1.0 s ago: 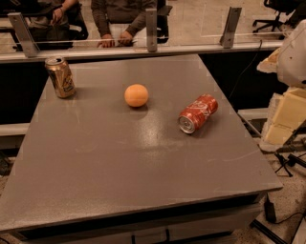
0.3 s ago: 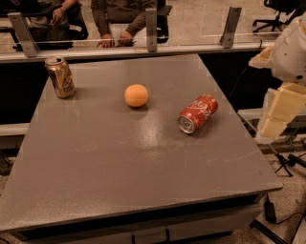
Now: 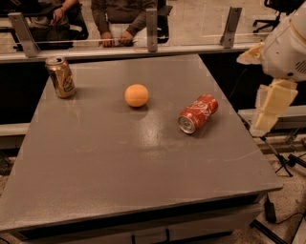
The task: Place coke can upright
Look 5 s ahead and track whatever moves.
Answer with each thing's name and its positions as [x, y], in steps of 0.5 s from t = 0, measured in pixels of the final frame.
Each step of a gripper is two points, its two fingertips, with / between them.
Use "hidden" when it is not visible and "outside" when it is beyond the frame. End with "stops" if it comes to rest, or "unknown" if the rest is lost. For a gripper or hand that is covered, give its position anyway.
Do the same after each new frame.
red coke can: [198, 113] [198, 113] [198, 113] [198, 113] [198, 113] [198, 113] [198, 113] [199, 113] [198, 108] [195, 102] [192, 99]
robot gripper: [238, 60]/[256, 133] [214, 61]/[247, 129] [193, 68]/[239, 126] [179, 78]/[233, 126] [173, 89]/[231, 131] [169, 96]/[228, 135] [168, 108]/[217, 138] [175, 113]/[206, 132] [176, 106]/[198, 124] [173, 94]/[192, 115] [172, 85]/[185, 110]

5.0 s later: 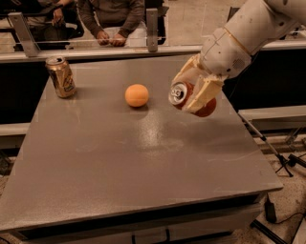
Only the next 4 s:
red coke can: [192, 99] [188, 102] [188, 106] [190, 110] [191, 114] [192, 120] [192, 122] [191, 124] [193, 127]
robot gripper: [172, 85]/[185, 110] [173, 82]/[181, 108] [178, 84]/[183, 109] [183, 86]/[187, 110] [185, 90]/[189, 114] [186, 95]/[189, 120] [186, 98]/[190, 124] [185, 95]/[194, 130] [186, 87]/[207, 145]

